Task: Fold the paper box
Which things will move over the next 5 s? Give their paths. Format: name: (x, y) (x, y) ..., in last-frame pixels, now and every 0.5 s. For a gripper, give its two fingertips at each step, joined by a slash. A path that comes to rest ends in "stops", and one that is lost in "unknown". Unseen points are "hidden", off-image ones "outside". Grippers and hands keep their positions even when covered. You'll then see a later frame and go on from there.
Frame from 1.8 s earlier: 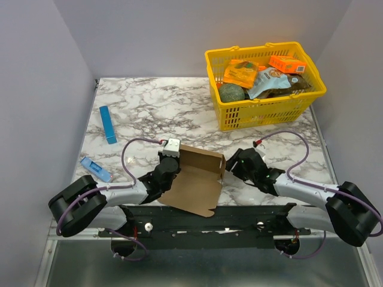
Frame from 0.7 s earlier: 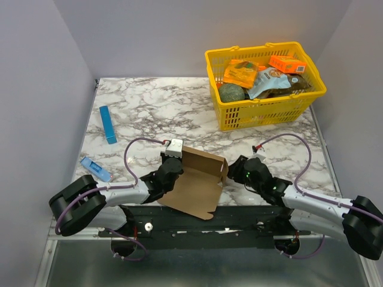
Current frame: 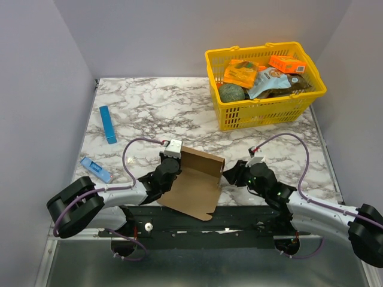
brown cardboard box: (194, 178) (193, 180) (191, 182) (189, 183) (191, 183) (194, 182) (198, 179) (203, 176) (206, 174) (210, 172) (210, 167)
robot's left gripper: (178, 152)/(178, 152) (178, 153)/(178, 153) (178, 153)/(178, 153) (179, 154)/(179, 154) (180, 154)/(180, 154) (181, 154)/(181, 154) (181, 155)/(181, 155) (181, 156)/(181, 156) (183, 157)/(183, 157) (186, 158)/(186, 158) (183, 153)/(194, 157)
robot's right gripper: (223, 172)/(229, 172) (220, 175)/(227, 172) (217, 181)/(224, 176) (214, 186)/(222, 179) (211, 185)/(218, 176) (213, 178)/(221, 172) (219, 169)/(227, 165) (224, 162)/(230, 161) (227, 156)/(230, 156) (231, 154)/(234, 154) (237, 154)/(240, 155)

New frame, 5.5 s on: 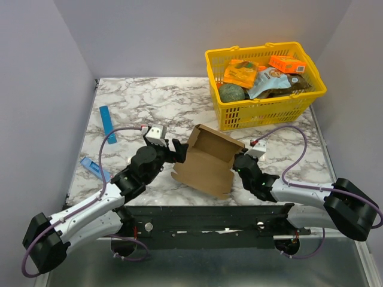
brown cardboard box: (209, 159) (208, 161) (208, 161) (206, 160) (205, 161) (205, 163) (207, 167) stops
robot's left gripper: (170, 140)/(188, 144) (176, 137)/(186, 142) (190, 140)/(192, 142) (189, 135)/(193, 138) (191, 134)/(194, 136) (189, 138)/(192, 140) (188, 144)/(193, 147) (189, 149)/(191, 151) (186, 151)/(188, 152) (182, 151)/(184, 152) (183, 151)/(185, 151)
robot's right gripper: (237, 154)/(239, 155) (236, 154)/(237, 154) (235, 154)/(236, 154) (233, 154)/(234, 154) (231, 155)/(232, 155) (231, 155)/(232, 155) (232, 155)/(233, 155) (232, 155)/(233, 155) (231, 153)/(232, 153) (229, 152)/(230, 152) (231, 155)/(232, 155)

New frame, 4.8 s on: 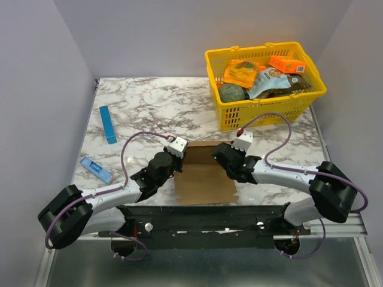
brown cardboard box: (205, 169) (206, 169) (208, 168) (208, 164) (210, 166) (212, 174) (212, 175) (211, 176) (210, 173) stops
robot's left gripper: (183, 151)/(185, 152) (186, 151)/(187, 151) (187, 150)/(188, 150) (185, 146)/(186, 146) (191, 147)/(191, 147) (197, 152)/(197, 152) (198, 152)/(198, 153) (198, 150)/(201, 154) (185, 141)/(197, 152) (192, 143)/(196, 148) (200, 145)/(201, 147)
robot's right gripper: (230, 154)/(231, 154) (234, 155)/(235, 156) (233, 155)/(242, 158) (227, 163)/(245, 162) (208, 147)/(226, 139) (206, 154)/(217, 138) (209, 160)/(218, 146) (216, 154)/(220, 148) (218, 151)/(221, 147) stops

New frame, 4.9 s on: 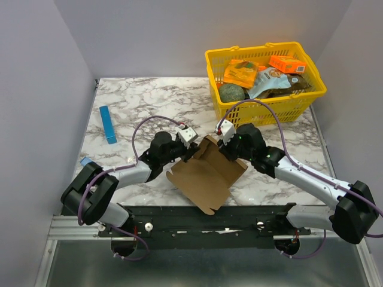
robot's left gripper: (198, 145)/(200, 147) (203, 145)/(204, 146) (204, 143)/(206, 146) (205, 143)/(205, 143) (204, 139)/(204, 139) (203, 142)/(203, 142) (192, 137)/(205, 147) (165, 122)/(184, 127) (139, 146)/(156, 142) (141, 156)/(157, 150) (150, 170)/(162, 164)
robot's right gripper: (219, 150)/(222, 146) (219, 150)/(223, 145) (219, 150)/(222, 146) (220, 149)/(223, 145) (219, 148)/(223, 144) (218, 149)/(222, 145) (219, 152)/(222, 148) (217, 154)/(221, 152) (210, 154)/(227, 152) (213, 153)/(230, 150) (218, 144)/(234, 141)

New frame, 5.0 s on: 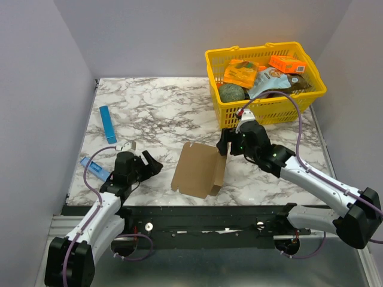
brown cardboard box: (203, 169) (204, 168) (205, 167) (205, 167) (205, 167) (205, 168) (213, 175) (216, 175) (220, 175) (224, 175) (227, 173)
robot's left gripper: (150, 170)/(162, 164) (175, 162)/(181, 161) (191, 165)/(196, 165) (194, 165)/(198, 166) (184, 149)/(198, 150) (168, 154)/(184, 154) (162, 156)/(177, 154) (162, 148)/(177, 148) (157, 148)/(173, 148) (153, 150)/(170, 150) (162, 168)/(177, 166)
robot's right gripper: (218, 144)/(234, 141) (225, 137)/(229, 137) (225, 138)/(228, 138) (223, 137)/(227, 137) (218, 136)/(237, 133) (219, 149)/(232, 148) (229, 165)/(239, 164) (234, 172)/(247, 173) (225, 172)/(241, 174) (220, 164)/(237, 168) (230, 164)/(249, 168)

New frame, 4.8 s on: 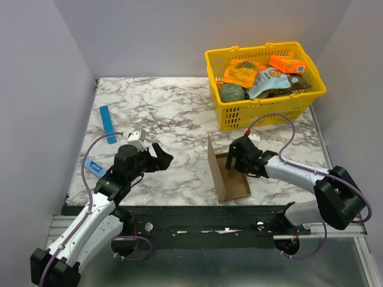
brown cardboard box: (227, 173) (227, 173) (202, 169) (185, 164) (181, 162) (185, 165) (189, 166) (192, 165) stops
robot's left gripper: (157, 158)/(172, 156) (173, 172)/(187, 170) (162, 134)/(175, 130) (149, 123)/(165, 120) (160, 140)/(175, 147) (178, 146)/(180, 147) (191, 145)/(191, 145) (180, 116)/(193, 133) (149, 137)/(168, 141) (151, 153)/(167, 155) (158, 160)/(172, 163)
robot's right gripper: (228, 164)/(247, 168) (233, 169)/(250, 173) (213, 184)/(228, 188) (196, 169)/(212, 168) (207, 154)/(223, 148) (217, 157)/(233, 149) (218, 162)/(234, 153) (220, 158)/(236, 148) (220, 147)/(234, 137) (216, 148)/(227, 137) (215, 146)/(223, 137)

